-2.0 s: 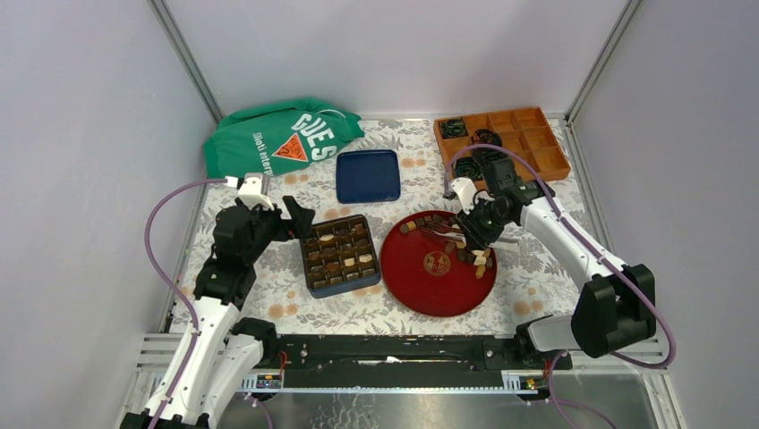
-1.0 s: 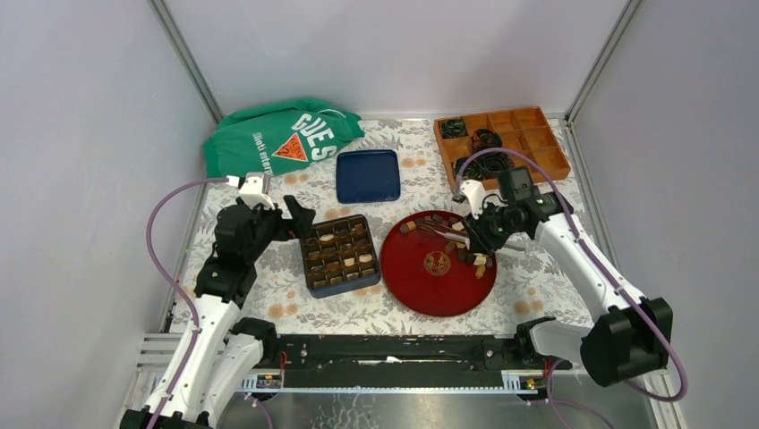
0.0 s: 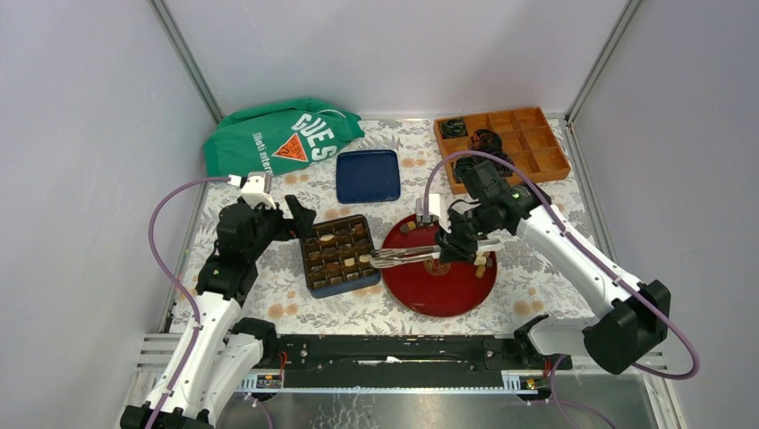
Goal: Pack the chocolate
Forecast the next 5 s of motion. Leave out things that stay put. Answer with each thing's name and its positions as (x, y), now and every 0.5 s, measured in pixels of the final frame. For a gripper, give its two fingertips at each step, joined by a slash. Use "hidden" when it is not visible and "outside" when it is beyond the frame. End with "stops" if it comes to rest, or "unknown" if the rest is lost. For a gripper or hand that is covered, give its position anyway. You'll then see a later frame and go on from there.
metal tongs: (434, 252) (425, 252) (422, 251) (429, 247) (442, 242) (457, 238) (460, 235) (461, 236) (465, 235) (469, 235) (473, 234)
robot's right gripper: (440, 260)/(440, 250) (430, 261)/(429, 251) (427, 258)/(427, 249) (427, 260)/(427, 248) (432, 254)/(432, 245) (463, 248)/(466, 239) (464, 247)/(467, 238) (464, 247)/(468, 238) (470, 244)/(475, 235) (483, 247)/(489, 240) (475, 247)/(482, 239)

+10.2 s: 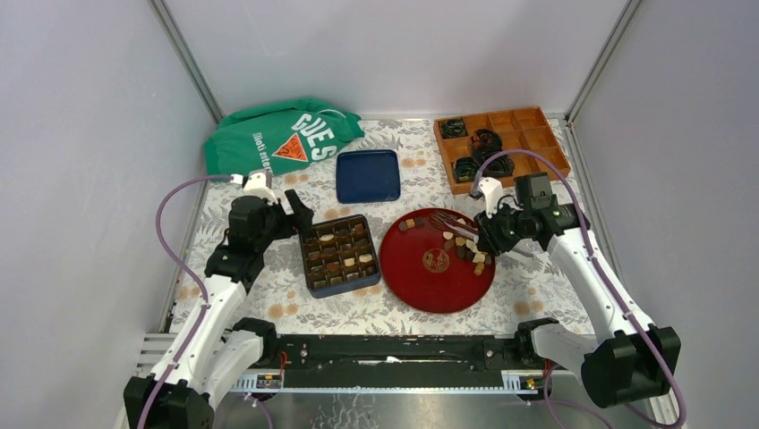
metal tongs: (480, 236) (476, 240) (473, 241) (466, 239) (453, 237) (441, 237) (430, 247) (420, 251) (416, 252) stops
chocolate box with compartments: (339, 255) (339, 255) (339, 254) (338, 249) (334, 241) (332, 236) (333, 238) (331, 246) stops
robot's left gripper: (282, 215)/(310, 210) (293, 229)/(308, 224) (298, 235)/(307, 233) (302, 238)/(303, 238) (299, 230)/(299, 229) (291, 219)/(292, 219) (290, 215)/(290, 215) (292, 227)/(292, 227) stops
robot's right gripper: (479, 247)/(486, 240) (474, 248)/(480, 242) (472, 249)/(477, 243) (469, 246)/(474, 239) (460, 248)/(463, 239) (448, 251)/(448, 241) (435, 262)/(433, 251) (426, 258)/(425, 248) (418, 258)/(417, 248) stops

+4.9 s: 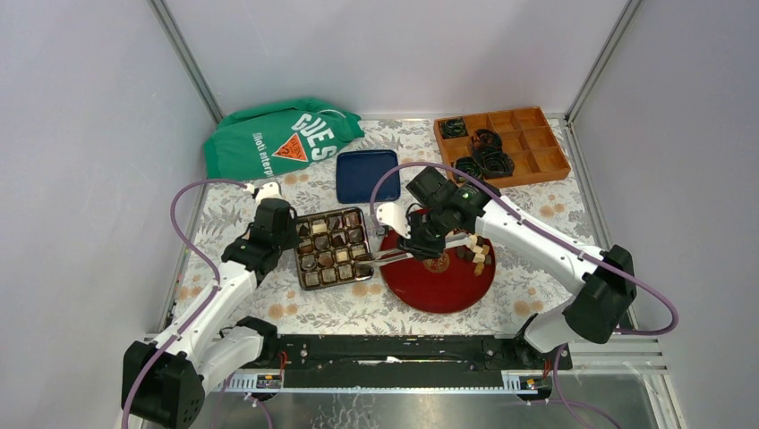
metal tongs: (414, 252) (414, 254) (409, 254) (444, 240) (466, 236) (465, 232) (463, 226) stops
robot's left gripper: (293, 230)/(293, 230) (293, 231)/(293, 231) (293, 231)/(293, 231) (293, 232)/(293, 232) (294, 235)/(294, 235) (293, 234)/(296, 233) (289, 231)/(296, 229) (278, 225)/(297, 218) stops
robot's right gripper: (417, 258)/(417, 248) (417, 259)/(417, 247) (414, 261)/(414, 250) (451, 242)/(455, 232) (470, 246)/(475, 238) (465, 243)/(472, 234) (463, 238)/(470, 229) stops

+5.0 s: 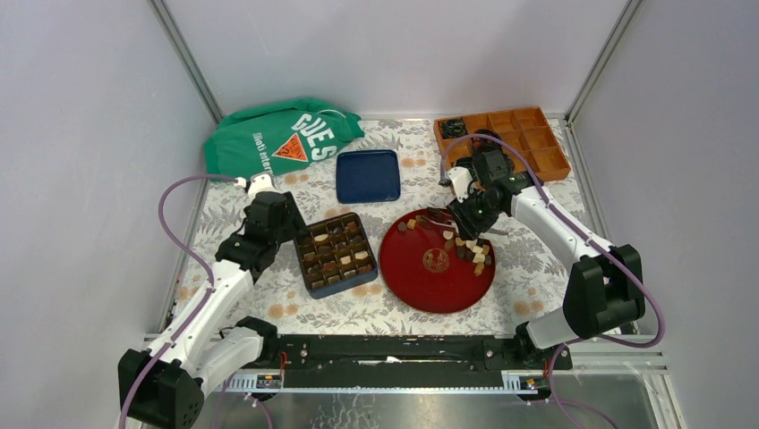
metal tongs: (464, 224) (465, 227) (463, 234) (448, 241) (427, 245) (416, 248) (414, 247) (411, 246) (404, 250) (397, 257) (393, 256)
robot's left gripper: (278, 226)/(300, 218) (277, 225)/(301, 216) (284, 219)/(311, 214) (286, 220)/(317, 215) (287, 233)/(303, 227) (290, 240)/(298, 237) (294, 242)/(294, 242) (290, 230)/(290, 230) stops
robot's right gripper: (462, 237)/(471, 229) (463, 237)/(469, 231) (467, 242)/(472, 235) (454, 250)/(457, 241) (425, 255)/(425, 246) (421, 255)/(420, 246) (421, 256)/(420, 246) (419, 251)/(418, 241) (415, 257)/(413, 247) (407, 262)/(405, 252) (402, 261)/(400, 249)

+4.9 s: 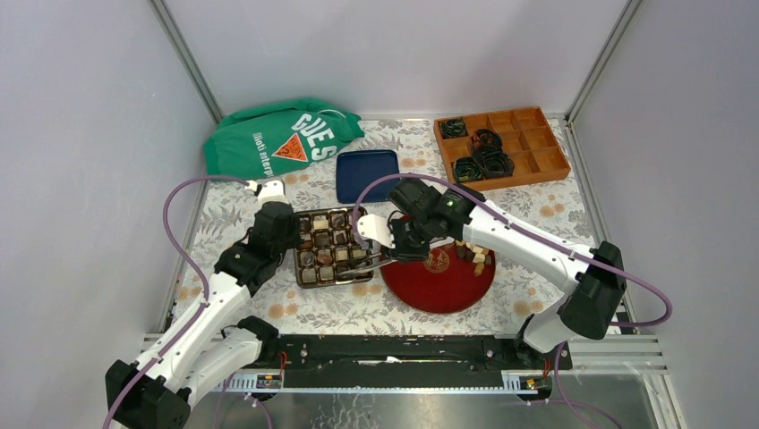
metal tongs: (393, 256) (393, 257) (419, 249) (466, 238) (466, 236) (462, 232) (455, 228) (458, 233) (459, 239) (450, 242) (413, 256)
robot's right gripper: (402, 260)/(400, 250) (402, 263)/(399, 249) (431, 246)/(432, 233) (468, 250)/(473, 240) (467, 246)/(473, 236) (462, 243)/(469, 233) (458, 237)/(461, 233) (461, 241)/(465, 234) (462, 251)/(465, 244) (459, 249)/(460, 240) (415, 264)/(414, 255)

